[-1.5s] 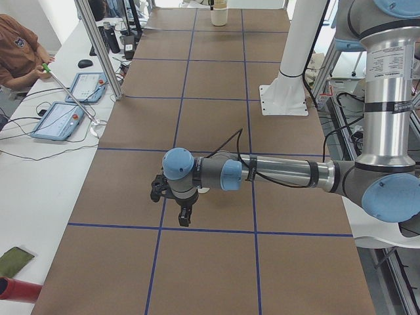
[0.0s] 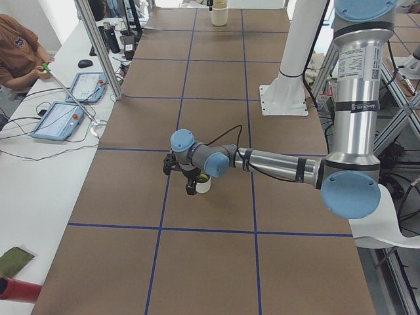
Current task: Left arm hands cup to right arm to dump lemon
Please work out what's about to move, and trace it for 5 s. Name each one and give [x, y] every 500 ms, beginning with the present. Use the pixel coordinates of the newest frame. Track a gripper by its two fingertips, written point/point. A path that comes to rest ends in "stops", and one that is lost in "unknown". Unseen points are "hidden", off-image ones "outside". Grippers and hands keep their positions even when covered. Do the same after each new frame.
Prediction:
white cup with handle: [203, 184] [203, 184] [203, 184] [203, 184] [203, 183] [203, 180] [197, 158] [190, 135] [189, 113] [193, 92] [192, 84]
robot's left gripper: [194, 193]/[198, 175] [195, 191]/[200, 174] [194, 190]/[202, 175] [194, 190]/[203, 177] [195, 187]/[203, 178] [195, 181]/[198, 179] [192, 166]/[192, 166] [187, 141]/[188, 140] [187, 112]/[187, 112] [194, 94]/[194, 93] [195, 81]/[195, 81]
robot's right gripper: [213, 13]/[211, 9] [213, 14]/[211, 9] [213, 14]/[210, 9] [213, 14]/[210, 10] [213, 14]/[210, 10] [213, 15]/[210, 10] [213, 15]/[210, 10] [211, 15]/[208, 11] [208, 19]/[202, 15] [202, 30]/[196, 27] [194, 44]/[189, 39]

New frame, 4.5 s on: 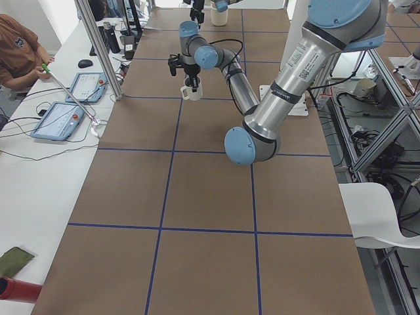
white cup with handle: [194, 91] [192, 83] [191, 75] [190, 69] [191, 67] [192, 66] [194, 65] [197, 65] [199, 64] [201, 64] [204, 64]
robot's left gripper: [194, 92]/[194, 92] [195, 81]/[195, 80] [192, 74]/[192, 73] [193, 69]/[193, 68] [192, 67]/[192, 66] [196, 65]/[195, 65] [198, 65]/[198, 65] [201, 65]/[201, 65] [202, 64]/[202, 64] [205, 64]/[204, 64] [208, 64]/[207, 63]
robot's right gripper: [201, 31]/[195, 27] [194, 45]/[189, 41] [199, 60]/[193, 55] [207, 70]/[202, 63] [212, 73]/[206, 66] [210, 72]/[205, 65] [208, 70]/[203, 62] stops

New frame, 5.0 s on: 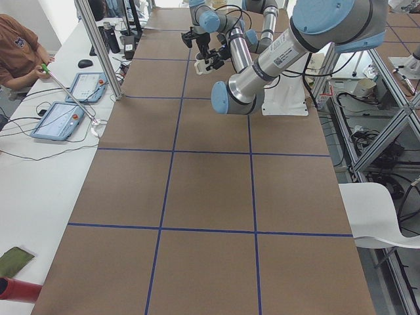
white cup with handle: [203, 64] [205, 63] [206, 63] [204, 59] [202, 54] [199, 51] hidden hidden hidden hidden hidden
robot's left gripper: [207, 64]/[207, 64] [210, 63]/[210, 63] [210, 63]/[210, 62] [212, 61]/[209, 58] [209, 51]/[202, 42] [207, 54]/[199, 44] [207, 58]/[199, 48] stops
robot's right gripper: [207, 70]/[203, 63] [207, 70]/[203, 62] [208, 70]/[204, 63] [207, 70]/[204, 63] [206, 67]/[202, 61] [201, 57]/[198, 51] [200, 45]/[199, 39] [202, 43]/[201, 39] [205, 35]/[203, 31] [213, 23]/[212, 20] [219, 15]/[219, 14]

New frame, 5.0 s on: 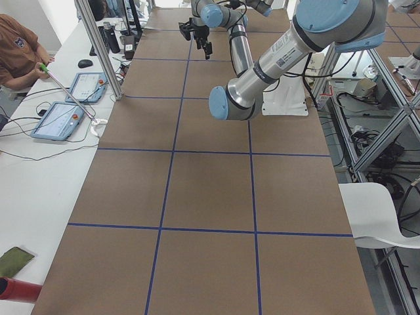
robot's left gripper: [207, 60]/[200, 50] [207, 60]/[200, 50] [207, 60]/[200, 51] [206, 60]/[199, 51] [206, 60]/[198, 51] [205, 60]/[198, 50] [204, 60]/[196, 51] [203, 59]/[196, 49] [201, 58]/[193, 48] stops
robot's right gripper: [219, 15]/[218, 15] [224, 8]/[224, 10] [224, 5]/[225, 10] [223, 4]/[225, 11] [220, 3]/[223, 11] [218, 0]/[221, 10] outside/[221, 5] outside/[221, 3] outside/[221, 0] outside outside

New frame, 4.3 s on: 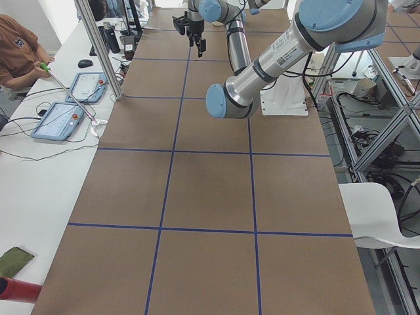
white cup with handle: hidden hidden hidden hidden hidden hidden [163, 13] [162, 29] [169, 42] [178, 54] [184, 60]
robot's left gripper: [200, 57]/[192, 48] [199, 57]/[192, 47] [200, 56]/[192, 46] [200, 56]/[192, 47] [200, 58]/[192, 48] [200, 58]/[192, 49] [197, 59]/[190, 49] [194, 59]/[187, 49] [190, 57]/[183, 46] [186, 53]/[179, 43] [186, 55]/[179, 47]
robot's right gripper: outside outside outside outside outside/[192, 2] outside/[173, 9] [163, 19]/[166, 23] [162, 37]/[164, 35] [171, 54]/[171, 49] [180, 65]/[180, 59] [188, 70]/[187, 62]

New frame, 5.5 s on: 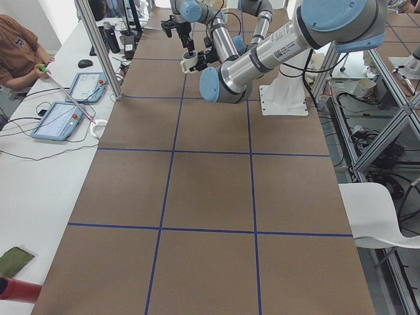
white cup with handle: [190, 62] [190, 62] [191, 61] [192, 61] [192, 61] [192, 61] [192, 60] [192, 60] [193, 58] [190, 55] [186, 53]
robot's left gripper: [192, 56]/[186, 48] [196, 59]/[191, 52] [197, 59]/[193, 53] [197, 60]/[193, 54] [197, 60]/[194, 56] [197, 60]/[194, 57] [196, 59]/[196, 58] [197, 58]/[197, 58] [197, 57]/[197, 56] [195, 51]/[194, 51] [187, 59]/[187, 59]

